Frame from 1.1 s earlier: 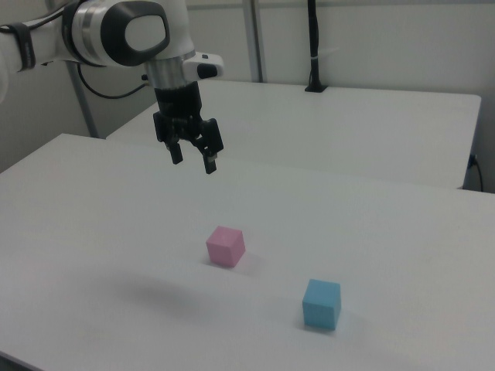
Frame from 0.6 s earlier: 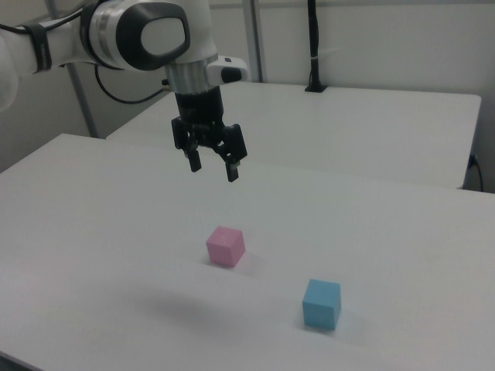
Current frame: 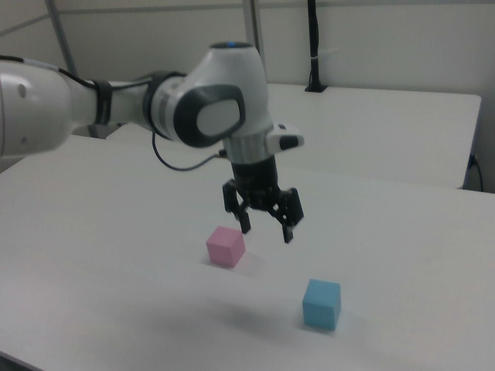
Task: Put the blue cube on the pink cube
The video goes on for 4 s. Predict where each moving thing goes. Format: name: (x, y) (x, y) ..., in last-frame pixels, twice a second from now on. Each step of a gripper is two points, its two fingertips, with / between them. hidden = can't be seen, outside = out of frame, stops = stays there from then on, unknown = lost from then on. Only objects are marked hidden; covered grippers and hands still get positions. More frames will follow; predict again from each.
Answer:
blue cube: (322, 305) (322, 305) (315, 295) (282, 248) (255, 220) (234, 217) (223, 218) (221, 224) (221, 224)
robot gripper: (246, 232)/(288, 241) (277, 273)/(321, 278) (294, 295)/(339, 298) (263, 247)/(301, 253) (237, 218)/(269, 226) (218, 215)/(247, 222) (206, 216)/(236, 221) (203, 220)/(238, 223) (191, 191)/(227, 196)

